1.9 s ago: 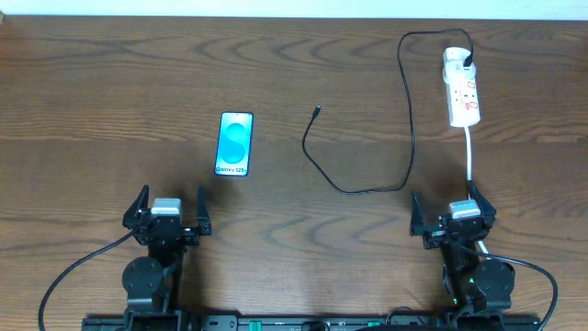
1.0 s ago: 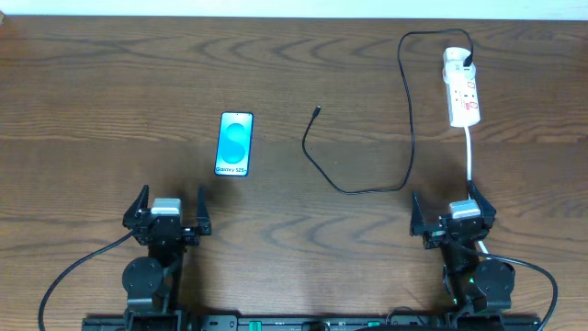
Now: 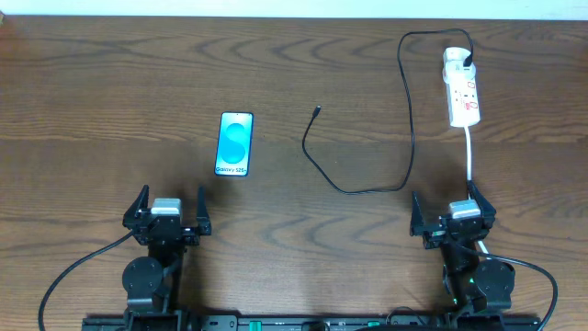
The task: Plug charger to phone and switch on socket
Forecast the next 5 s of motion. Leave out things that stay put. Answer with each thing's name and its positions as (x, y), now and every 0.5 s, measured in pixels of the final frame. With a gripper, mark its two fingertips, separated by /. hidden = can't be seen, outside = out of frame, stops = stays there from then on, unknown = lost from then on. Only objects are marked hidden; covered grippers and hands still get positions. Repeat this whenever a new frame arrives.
robot's left gripper: (150, 188)/(200, 189) (150, 188)/(200, 189) (150, 188)/(200, 189) (154, 187)/(204, 191) (157, 185)/(206, 190) (144, 168)/(197, 169) (136, 147)/(191, 146) (152, 134)/(204, 132) (164, 127)/(212, 124) (178, 126)/(221, 123) (198, 131)/(239, 135)

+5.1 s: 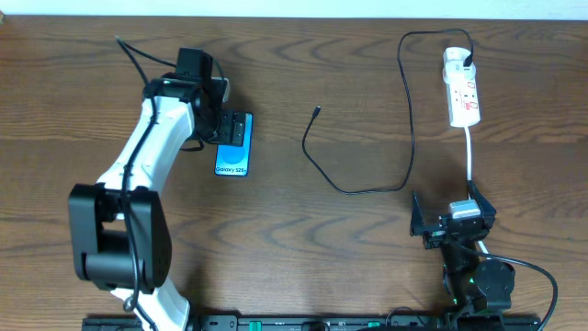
robot's left gripper: (200, 132)/(241, 136) (202, 135)/(242, 139) (208, 134)/(246, 139) (209, 131)/(248, 135) (214, 135)/(252, 139) (217, 135)/(255, 139) (218, 139)/(255, 143) (217, 138)/(254, 143) (216, 139)/(253, 143) (218, 140)/(249, 144) (219, 140)/(248, 144)

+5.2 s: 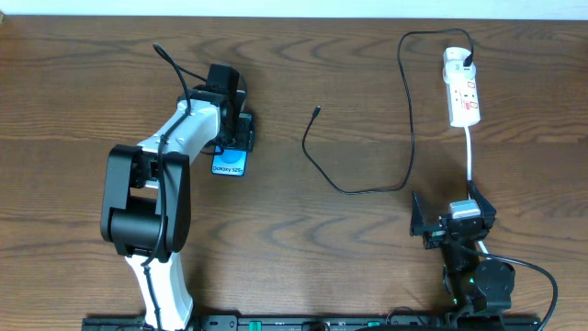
smartphone with blue screen: (231, 144) (231, 149) (228, 152) (222, 143) (218, 143) (223, 149) (237, 154) (258, 157) (277, 158) (271, 156) (252, 153)
robot's left gripper: (219, 141)/(248, 144) (219, 145)/(247, 148) (214, 145)/(244, 148) (206, 137)/(239, 141) (201, 136)/(235, 138) (203, 147)/(237, 145) (226, 157)/(255, 141) (251, 167)/(270, 137) (277, 170)/(293, 137) (271, 166)/(289, 137) (244, 159)/(267, 134)

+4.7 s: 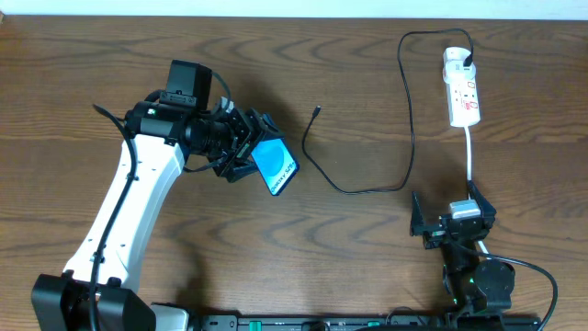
smartphone with blue screen: (266, 155) (245, 149) (232, 135) (232, 134) (233, 134) (240, 132) (248, 127) (255, 122) (254, 118) (248, 116) (246, 114)
robot's left gripper: (260, 164)/(281, 137) (233, 154)/(258, 130) (221, 140)/(247, 117) (222, 139)/(247, 117) (222, 139)/(248, 117) (230, 141)/(254, 117) (242, 139)/(264, 114) (248, 128)/(267, 100) (246, 126)/(264, 98) (239, 125)/(258, 97) (236, 123)/(255, 96)
robot's right gripper: (414, 192)/(466, 183) (393, 202)/(440, 182) (397, 203)/(428, 181) (423, 204)/(437, 178) (417, 147)/(444, 151) (365, 146)/(397, 164) (315, 116)/(344, 124) (280, 129)/(308, 128) (280, 144)/(309, 142) (291, 145)/(323, 135) (263, 140)/(294, 133)

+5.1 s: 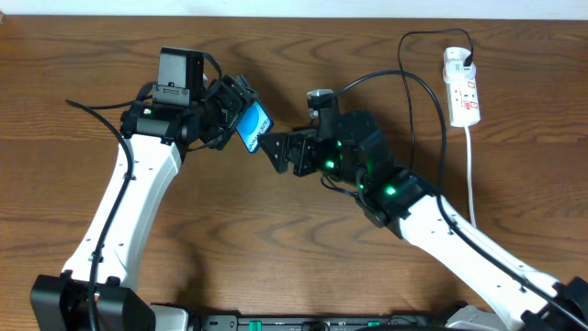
smartphone with blue screen: (245, 114) (245, 114) (244, 114) (243, 114) (244, 117) (244, 117) (243, 115) (243, 116) (243, 117) (250, 121) (268, 123)
robot's right gripper: (260, 136)/(291, 130) (248, 130)/(273, 127) (254, 124)/(273, 123) (251, 124)/(265, 126) (250, 119)/(259, 120) (249, 124)/(253, 124) (253, 123)/(253, 123) (254, 125)/(254, 125) (254, 125)/(254, 125) (259, 122)/(259, 122) (267, 120)/(267, 120)

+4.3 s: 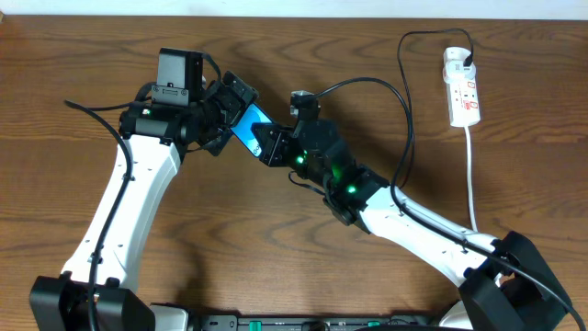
smartphone with blue screen: (243, 120) (261, 122) (279, 125) (298, 128) (301, 123) (284, 108) (272, 100) (266, 96) (261, 95) (259, 94) (257, 93)
robot's left gripper: (231, 129)/(257, 93) (233, 130)/(258, 93) (224, 123)/(250, 86) (209, 139)/(236, 102) (222, 149)/(244, 106) (243, 138)/(255, 90) (246, 129)/(253, 79) (248, 129)/(251, 79) (253, 116)/(253, 75) (255, 109)/(255, 82) (255, 105)/(255, 87)
robot's right gripper: (255, 126)/(255, 126) (263, 120)/(263, 120) (289, 121)/(289, 121) (308, 133)/(308, 133) (318, 127)/(318, 127) (299, 106)/(299, 106) (284, 104)/(284, 104) (278, 107)/(278, 107) (277, 105)/(277, 105) stops

